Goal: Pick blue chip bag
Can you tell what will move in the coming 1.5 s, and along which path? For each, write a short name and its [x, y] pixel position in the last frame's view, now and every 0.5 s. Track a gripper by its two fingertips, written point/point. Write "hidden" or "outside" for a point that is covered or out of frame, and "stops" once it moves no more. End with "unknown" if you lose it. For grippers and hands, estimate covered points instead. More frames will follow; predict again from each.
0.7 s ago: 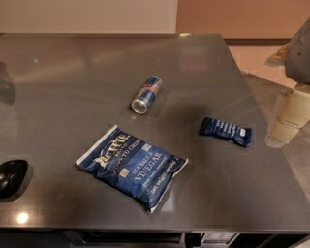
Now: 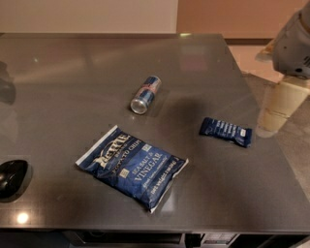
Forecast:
robot gripper: [264, 133]/[258, 57] [246, 116]/[236, 50] [231, 103]/[216, 45] [213, 97]/[193, 43]

